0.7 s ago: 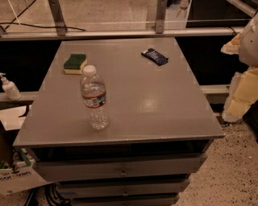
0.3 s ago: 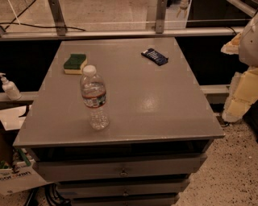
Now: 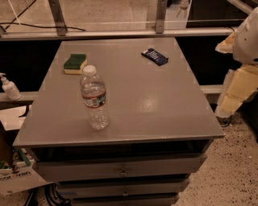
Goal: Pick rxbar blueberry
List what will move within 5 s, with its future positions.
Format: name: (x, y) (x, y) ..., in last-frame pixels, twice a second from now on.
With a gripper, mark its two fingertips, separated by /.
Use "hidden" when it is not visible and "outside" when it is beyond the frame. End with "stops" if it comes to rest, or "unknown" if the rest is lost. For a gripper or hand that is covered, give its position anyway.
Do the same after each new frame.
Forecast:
robot gripper: (221, 115)/(216, 49) (189, 94)/(194, 40) (168, 73)/(181, 31) (157, 60)/(176, 25) (159, 60)/(178, 27) (158, 60)/(179, 30) (154, 61)/(174, 35) (151, 64)/(170, 39) (152, 66)/(169, 42) (153, 68)/(168, 45) (153, 67)/(166, 49)

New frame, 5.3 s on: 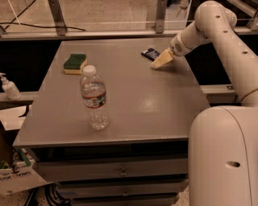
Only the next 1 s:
robot gripper: (153, 67)/(165, 51) (155, 66)/(160, 57) (155, 65)/(158, 60)

